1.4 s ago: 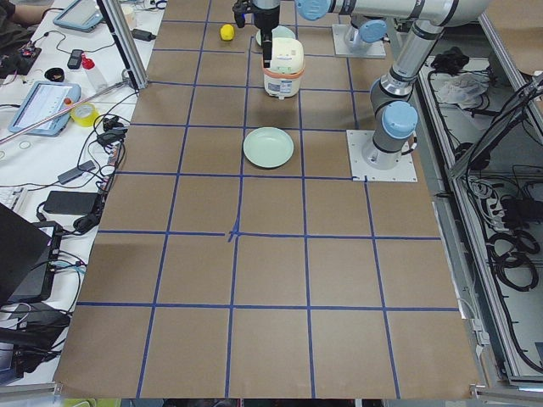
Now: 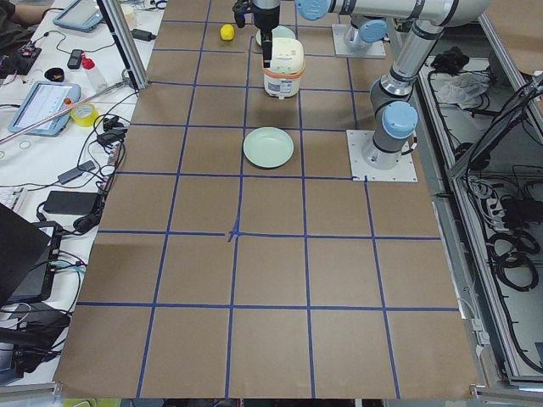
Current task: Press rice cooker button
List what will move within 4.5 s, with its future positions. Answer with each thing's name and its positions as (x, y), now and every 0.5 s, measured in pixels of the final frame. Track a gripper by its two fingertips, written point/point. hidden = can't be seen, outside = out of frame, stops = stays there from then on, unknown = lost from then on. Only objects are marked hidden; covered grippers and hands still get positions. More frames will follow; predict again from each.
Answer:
right gripper: (266, 24)/(266, 22) (266, 24)/(266, 22) (270, 25)/(270, 24) (276, 30)/(276, 28) (281, 36)/(281, 34) (283, 39)/(283, 38) (284, 40)/(284, 38) (282, 36)/(282, 34) (280, 31)/(280, 30) (272, 26)/(272, 25)

